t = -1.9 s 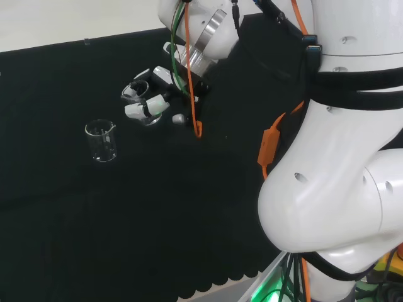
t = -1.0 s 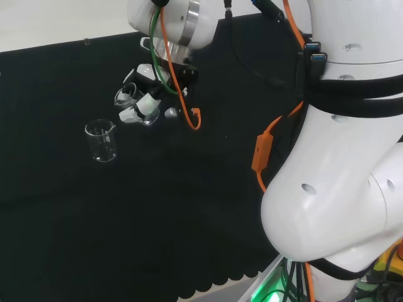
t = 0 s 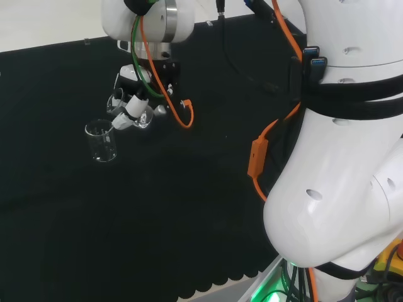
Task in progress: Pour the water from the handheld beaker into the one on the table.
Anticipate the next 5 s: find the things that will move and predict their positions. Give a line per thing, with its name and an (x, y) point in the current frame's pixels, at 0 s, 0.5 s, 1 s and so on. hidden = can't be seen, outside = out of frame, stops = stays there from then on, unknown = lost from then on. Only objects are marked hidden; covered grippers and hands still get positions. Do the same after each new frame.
clear glass beaker: (129, 109) (127, 109) (125, 110) (124, 111) stops
robot's hand: (115, 116) (114, 117) (112, 117) (111, 119) (109, 121) (109, 122) (109, 122) (111, 123) stops

